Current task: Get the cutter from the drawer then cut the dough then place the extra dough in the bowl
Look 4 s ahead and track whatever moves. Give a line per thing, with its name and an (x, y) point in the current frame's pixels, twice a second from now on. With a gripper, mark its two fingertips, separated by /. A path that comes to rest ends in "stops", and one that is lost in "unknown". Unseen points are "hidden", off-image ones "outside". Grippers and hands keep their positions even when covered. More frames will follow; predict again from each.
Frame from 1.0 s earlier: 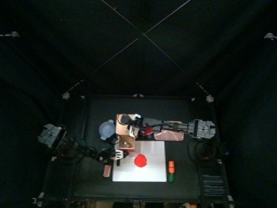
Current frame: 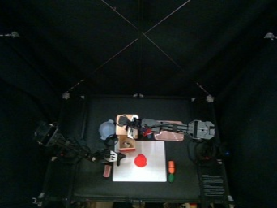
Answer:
metal cookie cutter: (126, 144) (126, 144) (126, 144) (126, 144) (126, 144) (126, 144) hidden (131, 145) (146, 154)
robot's left gripper: (120, 156)/(125, 157) (115, 150)/(116, 155) (112, 147)/(112, 153) stops
robot's right gripper: (127, 131)/(127, 131) (129, 136)/(129, 136) (128, 146)/(128, 140) (128, 148)/(129, 140) (128, 149)/(129, 141) (128, 147)/(129, 143) (126, 144)/(126, 140) (134, 147)/(134, 143) (153, 156)/(153, 151)

